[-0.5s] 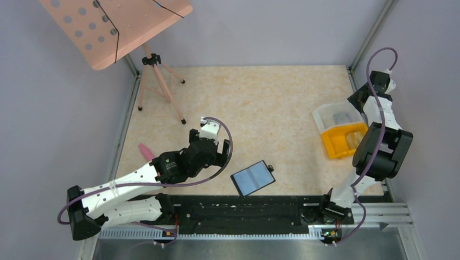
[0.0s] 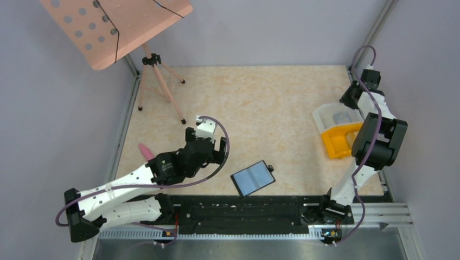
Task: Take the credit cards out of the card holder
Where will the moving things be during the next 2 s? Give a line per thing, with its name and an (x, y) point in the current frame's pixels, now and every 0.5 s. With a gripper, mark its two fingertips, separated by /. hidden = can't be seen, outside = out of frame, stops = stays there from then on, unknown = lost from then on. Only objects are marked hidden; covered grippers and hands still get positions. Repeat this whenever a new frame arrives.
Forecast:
robot's left gripper: (202, 141)/(224, 148) (200, 140)/(222, 145) (214, 151)/(234, 156) (211, 160)/(231, 162) (207, 148)/(225, 150)
robot's right gripper: (340, 103)/(344, 105) (338, 104)/(344, 107) (311, 103)/(320, 107) (273, 144)/(285, 145) (283, 142)/(301, 140)

